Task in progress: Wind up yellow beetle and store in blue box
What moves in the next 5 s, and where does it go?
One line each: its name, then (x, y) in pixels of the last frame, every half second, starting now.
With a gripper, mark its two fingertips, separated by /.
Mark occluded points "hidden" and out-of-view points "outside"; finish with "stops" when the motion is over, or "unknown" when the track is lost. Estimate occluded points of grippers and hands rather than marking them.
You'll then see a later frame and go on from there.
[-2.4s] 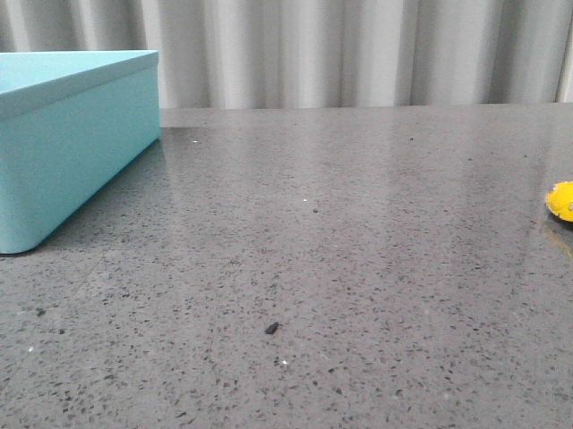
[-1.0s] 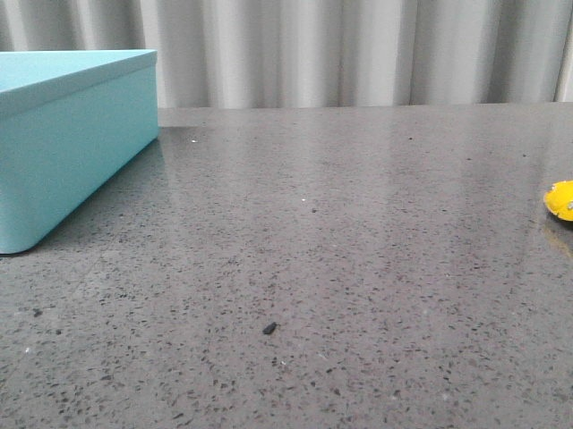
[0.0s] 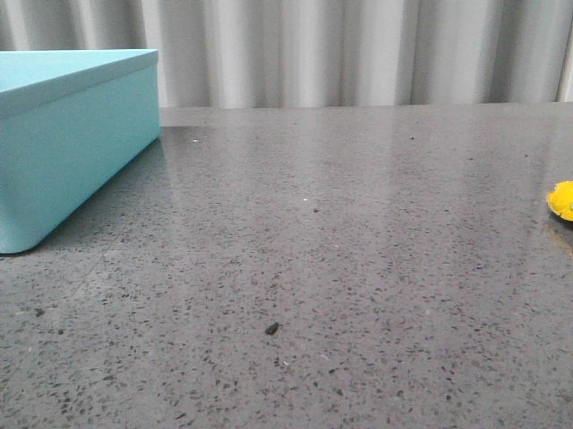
yellow toy beetle car: (561, 202) (561, 202) (561, 202) (561, 202) (559, 201) (558, 201) (560, 201) hidden (537, 198) (390, 193) (242, 187)

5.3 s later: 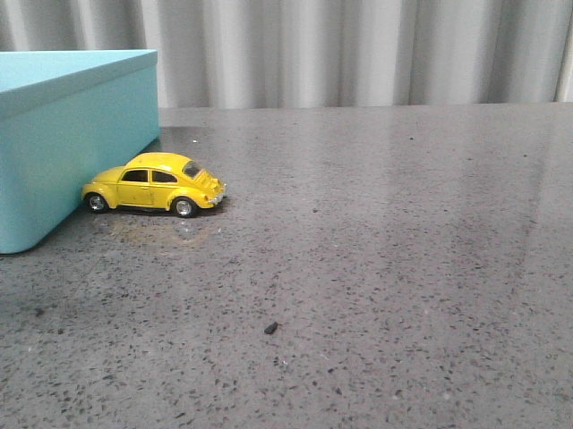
yellow toy beetle car: (154, 184) (154, 184) (154, 184) (154, 184) (154, 184) (160, 186) (180, 158) hidden (13, 26) hidden hidden
black gripper: outside outside (169, 116)/(180, 72) (157, 159)/(176, 116) (145, 196)/(168, 163) (158, 207)/(173, 180) (191, 179)/(195, 153) outside outside outside outside

